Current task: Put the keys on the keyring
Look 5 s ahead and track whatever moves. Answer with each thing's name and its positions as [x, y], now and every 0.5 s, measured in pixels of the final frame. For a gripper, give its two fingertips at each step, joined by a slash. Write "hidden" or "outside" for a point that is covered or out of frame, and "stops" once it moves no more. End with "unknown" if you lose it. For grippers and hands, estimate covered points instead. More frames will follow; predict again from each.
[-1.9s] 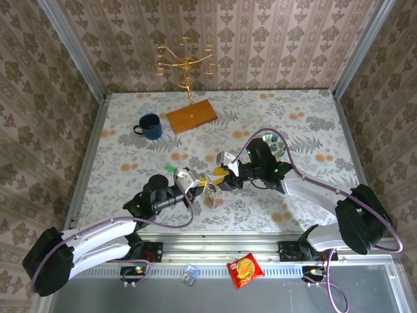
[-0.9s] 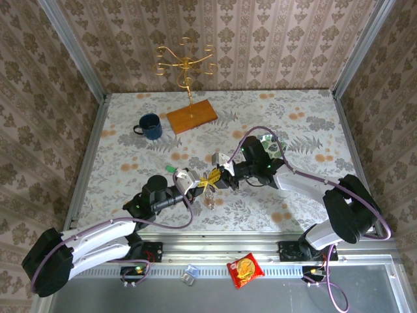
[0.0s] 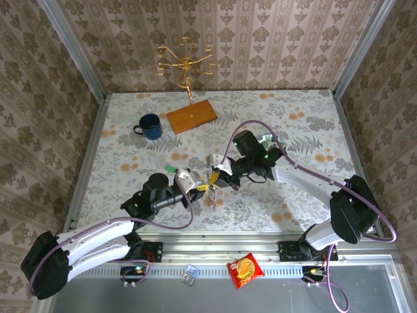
robot's left gripper: [204, 179]/[207, 185] [207, 183]/[208, 185] [209, 183]/[209, 183] [210, 184]/[210, 184] [210, 182]/[211, 184] [210, 179]/[212, 184] [213, 184]/[213, 184] stops
robot's right gripper: [211, 182]/[211, 182] [210, 184]/[210, 184] [218, 183]/[218, 175] [214, 183]/[214, 177] [213, 182]/[213, 182] [215, 182]/[215, 182] [215, 183]/[214, 183] [220, 183]/[220, 176] stops

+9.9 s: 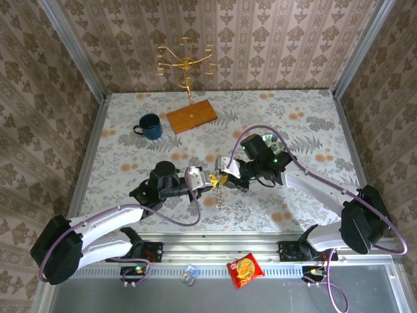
robot's left gripper: [217, 180]/[217, 181] [217, 181]/[217, 181] [217, 179]/[217, 179] [217, 179]/[217, 179] [218, 179]/[218, 180] [214, 173]/[217, 183] [215, 175]/[217, 183] [217, 181]/[217, 181] [217, 181]/[217, 181] [216, 178]/[216, 179] [216, 176]/[217, 180]

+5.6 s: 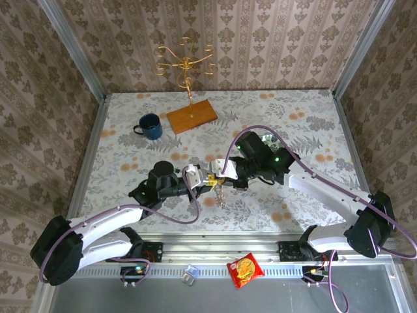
robot's right gripper: [219, 181]/[219, 181] [226, 178]/[227, 172] [223, 182]/[224, 175] [221, 179]/[221, 175] [223, 180]/[223, 180] [222, 182]/[222, 179] [223, 181]/[223, 175] [220, 178]/[220, 178] [220, 180]/[220, 180] [222, 181]/[221, 178] [223, 183]/[224, 176]

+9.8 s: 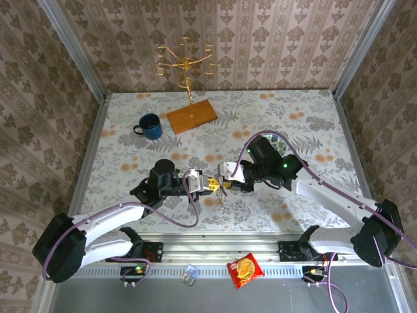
large metal keyring with small rings: [221, 192] [217, 196] [217, 191] [219, 186] [219, 185] [219, 185] [219, 186] [221, 187] [213, 193] [190, 196] [196, 197]
key with black tag: [223, 191] [221, 188] [220, 187] [222, 182] [221, 179] [220, 178] [219, 177] [221, 180] [213, 185] [193, 188] hidden
robot's left gripper: [219, 185]/[219, 186] [219, 184]/[219, 184] [218, 182]/[218, 182] [217, 175]/[217, 175] [217, 174]/[217, 174] [217, 174]/[217, 174] [216, 176]/[216, 176] [214, 172]/[217, 180] [185, 154]/[199, 167] [136, 147]/[155, 148] [136, 151]/[154, 151]
robot's right gripper: [224, 185]/[224, 181] [221, 184]/[221, 184] [227, 186]/[228, 177] [223, 191]/[225, 181] [220, 183]/[223, 175] [219, 178]/[220, 178] [220, 175]/[220, 175] [223, 175]/[223, 175] [221, 178]/[221, 177] [182, 186]/[182, 186] [215, 183]/[215, 183]

